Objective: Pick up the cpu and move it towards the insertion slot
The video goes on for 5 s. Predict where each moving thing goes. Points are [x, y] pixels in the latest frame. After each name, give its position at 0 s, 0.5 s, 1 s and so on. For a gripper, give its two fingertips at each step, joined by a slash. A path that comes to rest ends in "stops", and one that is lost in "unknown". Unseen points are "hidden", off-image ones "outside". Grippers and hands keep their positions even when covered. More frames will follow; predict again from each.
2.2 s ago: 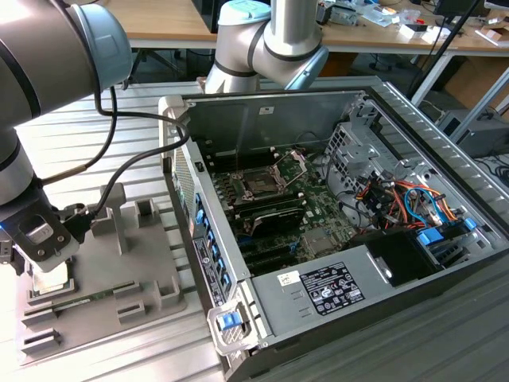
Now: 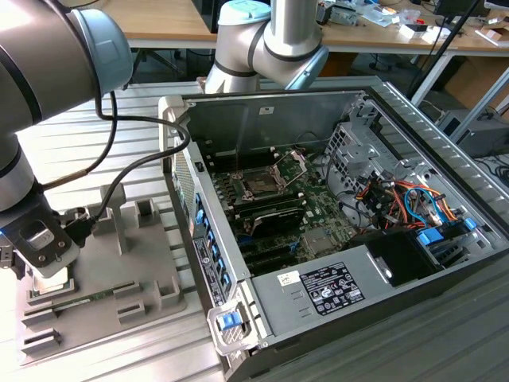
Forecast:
gripper: [79, 271]/[41, 283] [79, 272]/[41, 283] [80, 273]/[41, 284] [80, 274]/[41, 285] [81, 278]/[43, 289] [81, 278]/[43, 290] [82, 279]/[44, 290] [83, 279]/[45, 291] stops

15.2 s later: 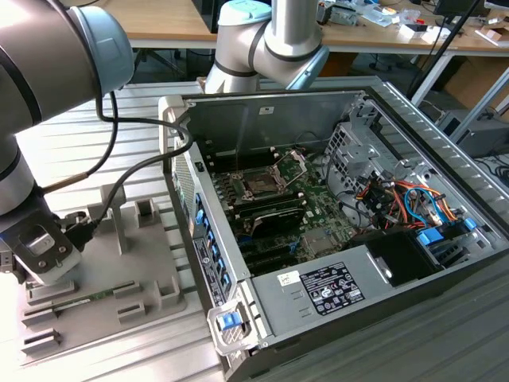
silver square CPU: [46, 271] [45, 270] [45, 269] [44, 268] [43, 267] [43, 266] [42, 264] [41, 263] [40, 261] stops
gripper: [78, 276]/[44, 287] [78, 276]/[43, 286] [77, 275]/[43, 285] [77, 274]/[42, 284] [76, 273]/[41, 283] [76, 272]/[41, 283] [75, 271]/[40, 282] [75, 270]/[39, 281] [74, 269]/[38, 279] stops

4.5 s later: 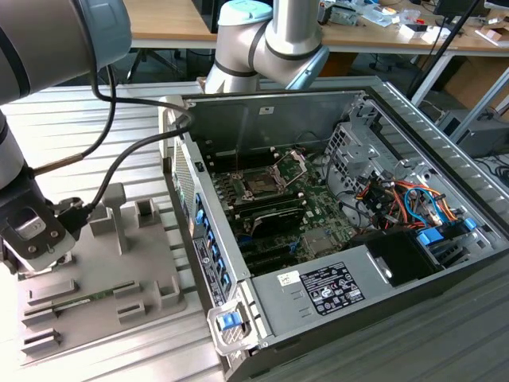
silver square CPU: [39, 260] [38, 259] [37, 258] [37, 257] [36, 256] [35, 254] [33, 252] [32, 251] [31, 250] stops
gripper: [73, 268]/[37, 278] [73, 267]/[37, 277] [72, 266]/[36, 276] [72, 264]/[35, 275] [71, 263]/[34, 274] [71, 262]/[34, 273] [70, 261]/[33, 272] [69, 260]/[31, 270] [68, 258]/[31, 269] stops

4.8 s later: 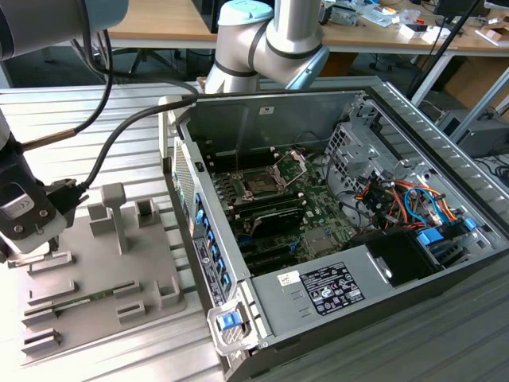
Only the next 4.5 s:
silver square CPU: [29, 247] [28, 246] [27, 245] [26, 244] [25, 242] [24, 241] [23, 240] [21, 238] [20, 236] [19, 234]
gripper: [67, 256]/[29, 267] [67, 255]/[28, 266] [66, 254]/[27, 264] [65, 252]/[26, 263] [65, 251]/[26, 262] [64, 250]/[25, 261] [63, 249]/[23, 259] [63, 247]/[22, 258] stops

